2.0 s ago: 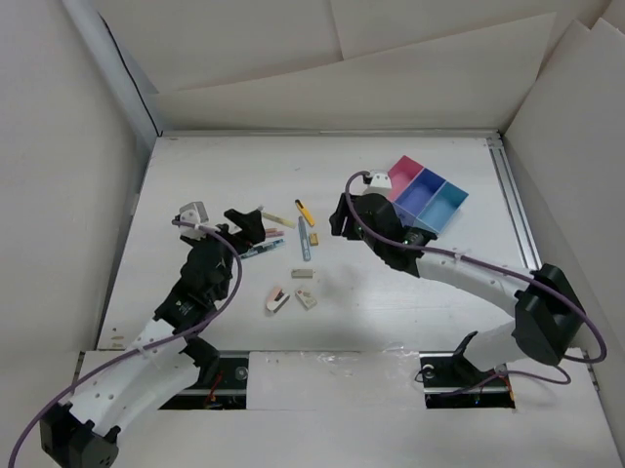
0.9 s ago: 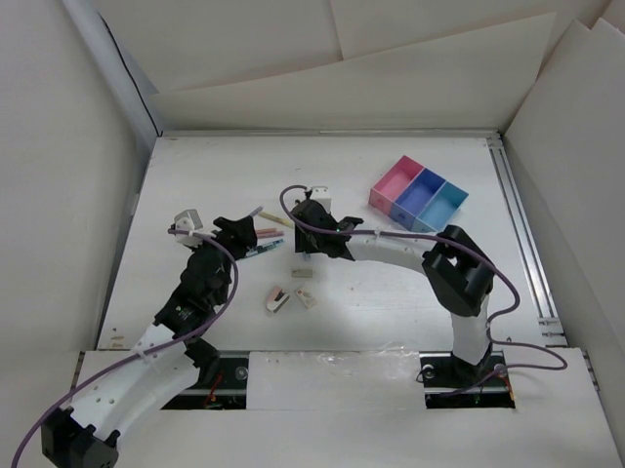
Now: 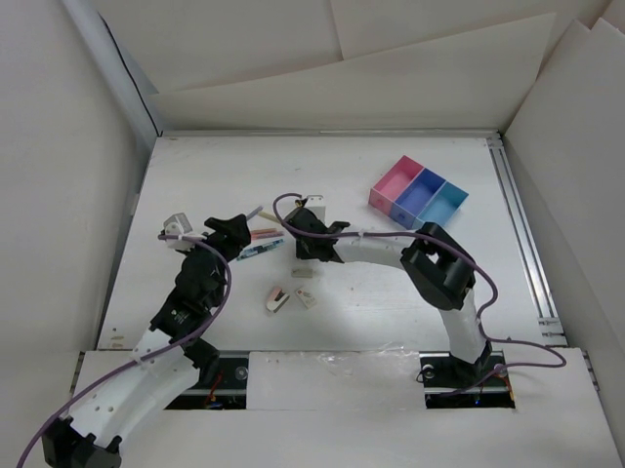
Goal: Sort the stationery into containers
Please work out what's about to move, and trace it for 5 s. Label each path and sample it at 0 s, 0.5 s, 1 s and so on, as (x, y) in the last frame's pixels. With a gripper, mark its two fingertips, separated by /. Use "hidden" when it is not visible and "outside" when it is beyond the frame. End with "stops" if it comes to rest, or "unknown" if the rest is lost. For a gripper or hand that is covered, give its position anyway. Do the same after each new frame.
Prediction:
blue-grey utility knife: hidden (309, 196) (399, 166) (400, 168) (401, 174) hidden hidden hidden hidden hidden hidden
yellow utility knife: (305, 213) (305, 213) (305, 213) (305, 213) (305, 213) (305, 213) (305, 213) (306, 213) (309, 213) (336, 200) (390, 180)
left gripper: (243, 215)/(250, 241) (243, 216)/(250, 242) (271, 225)/(270, 249) (275, 223)/(272, 249) (275, 223)/(272, 249) (272, 221)/(270, 248) (257, 217)/(258, 246) (257, 218)/(258, 247) (257, 218)/(258, 247) (260, 220)/(260, 248) (270, 225)/(268, 251)
right gripper: (300, 256)/(309, 256) (308, 217)/(313, 218) (393, 174)/(398, 179) (392, 178)/(397, 181) (394, 182)/(401, 188) (384, 184)/(398, 197) (314, 210)/(330, 212) (303, 218)/(317, 218) (308, 220)/(315, 220) (334, 207)/(340, 208) (386, 185)/(391, 189)

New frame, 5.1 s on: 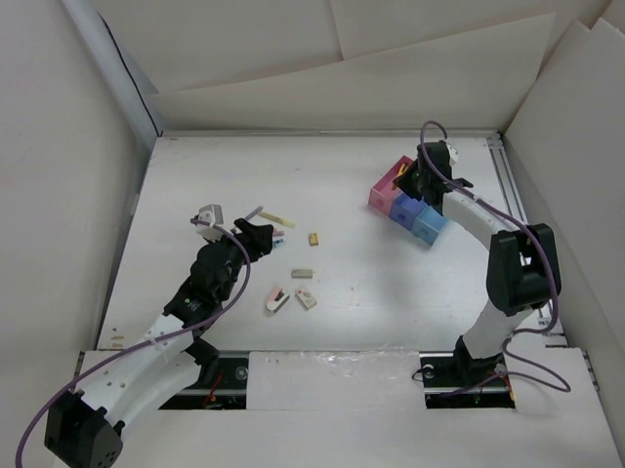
yellow utility knife: (399, 176) (396, 183) (389, 187) hidden (387, 186) stops
pink and white mini stapler: (277, 299) (277, 299) (277, 299) (277, 299) (277, 299) (277, 299) hidden hidden hidden (407, 193) (418, 201)
left gripper: (271, 226)/(270, 252) (271, 225)/(270, 252) (271, 225)/(269, 251) (269, 223)/(268, 250) (253, 220)/(254, 249) (239, 220)/(241, 251) (237, 220)/(239, 253) (236, 220)/(239, 253) (253, 223)/(253, 253) (277, 227)/(272, 253) (282, 228)/(275, 254)
right gripper: (394, 181)/(399, 185) (394, 184)/(403, 192) (377, 191)/(394, 206) (328, 247)/(347, 253) (290, 309)/(310, 305) (266, 319)/(288, 315) (263, 312)/(284, 311) (270, 308)/(288, 311) (325, 258)/(341, 265) (398, 187)/(412, 201) (411, 193)/(423, 204)

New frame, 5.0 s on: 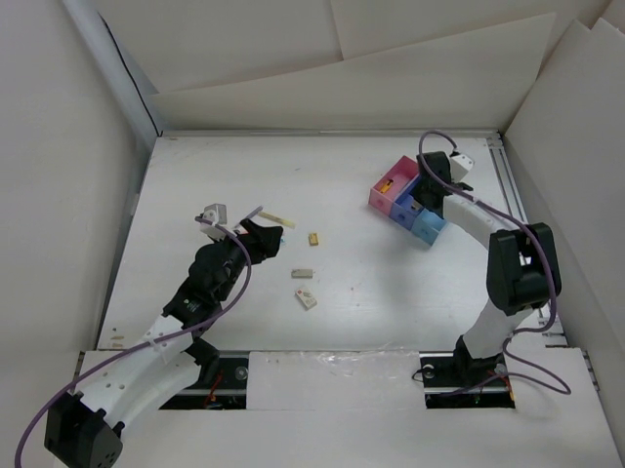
left gripper: (282, 228)/(275, 254) (282, 228)/(276, 254) (274, 223)/(270, 251) (270, 221)/(267, 250) (268, 221)/(265, 251) (270, 222)/(267, 251) (272, 223)/(269, 252) (271, 222)/(268, 251) (261, 220)/(260, 250) (253, 218)/(253, 250) (246, 219)/(247, 251)
right gripper: (411, 193)/(423, 204) (407, 185)/(427, 205) (337, 232)/(356, 239) (304, 250)/(321, 251) (323, 232)/(333, 235) (375, 199)/(383, 206) (408, 192)/(418, 201) (391, 201)/(406, 211) (340, 249)/(358, 250) (307, 281)/(325, 273) (304, 279)/(318, 272)

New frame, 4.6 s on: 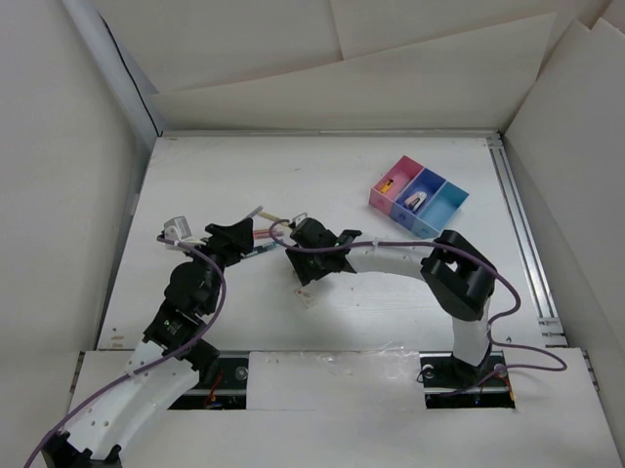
grey-white eraser: (303, 273) hidden (348, 217) hidden hidden (410, 204) (409, 204) (409, 204) (409, 204) hidden (409, 204)
left gripper: (252, 218)/(252, 250) (244, 219)/(245, 252) (248, 219)/(248, 252) (269, 225)/(265, 254) (281, 229)/(275, 255) (274, 225)/(269, 253) (262, 222)/(260, 250) (257, 224)/(258, 249) (259, 226)/(260, 249) (268, 231)/(269, 252) (270, 231)/(271, 251)
right gripper: (303, 284)/(320, 275) (304, 277)/(317, 271) (335, 240)/(347, 243) (384, 208)/(394, 215) (411, 194)/(423, 205) (367, 235)/(386, 242) (308, 296)/(327, 293) (298, 308)/(314, 304) (328, 268)/(340, 270) (401, 193)/(411, 203) (409, 192)/(423, 206)

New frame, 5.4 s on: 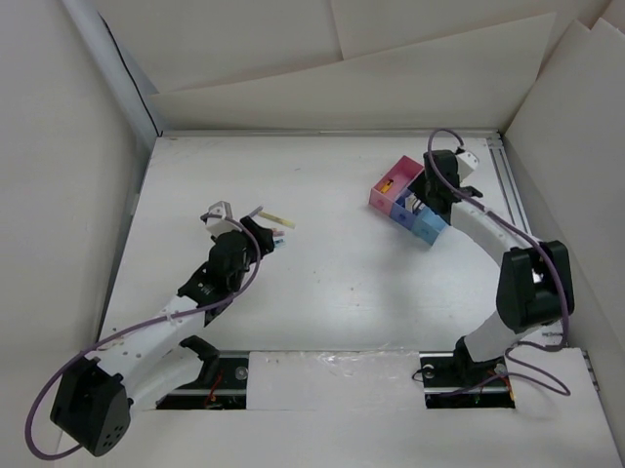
pale yellow highlighter pen: (277, 219) (277, 219) (277, 219) (277, 219) (277, 219) (278, 219) (280, 220) (284, 220) (298, 223) (320, 228) (346, 234)
left gripper: (270, 231)/(272, 250) (270, 223)/(274, 238) (280, 216)/(277, 231) (283, 215)/(273, 229) (285, 214)/(270, 228) (284, 215)/(272, 226) (284, 217)/(277, 224) (287, 218)/(282, 224) (301, 221)/(297, 227) (322, 226)/(320, 233) (348, 233)/(346, 238)
right gripper: (409, 188)/(427, 207) (364, 207)/(372, 220) (365, 213)/(374, 230) (366, 215)/(379, 234) (367, 216)/(382, 237) (366, 216)/(382, 237) (367, 216)/(383, 236) (368, 214)/(383, 234) (370, 212)/(385, 230) (371, 212)/(387, 227) (351, 222)/(371, 235)

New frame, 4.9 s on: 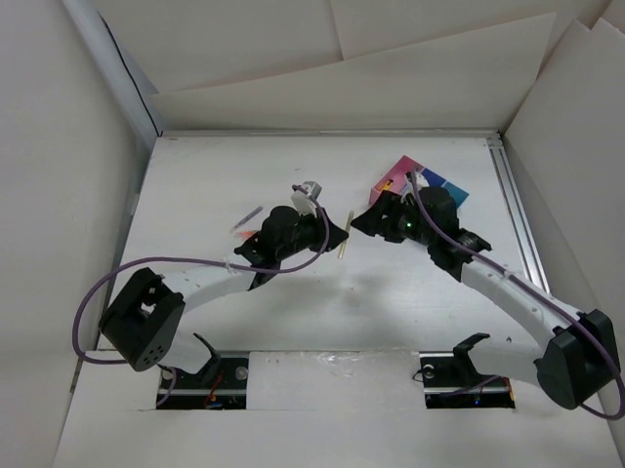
pale yellow highlighter pen: (346, 234) (350, 238) (352, 241) (393, 219) (453, 206) (450, 209) (433, 212) hidden hidden hidden hidden
left gripper: (348, 233)/(346, 238) (353, 235)/(350, 240) (353, 237)/(352, 243) (360, 235)/(355, 244) (347, 229)/(341, 243) (327, 211)/(325, 232) (285, 203)/(279, 227) (272, 210)/(254, 223) (274, 214)/(252, 215) (266, 214)/(244, 214) (264, 215)/(243, 214)
right gripper: (352, 222)/(372, 235) (350, 222)/(363, 232) (350, 221)/(358, 228) (395, 200)/(403, 212) (455, 198)/(460, 205) (451, 193)/(458, 204) (433, 186)/(445, 210) (415, 191)/(428, 215) (405, 196)/(422, 220) stops

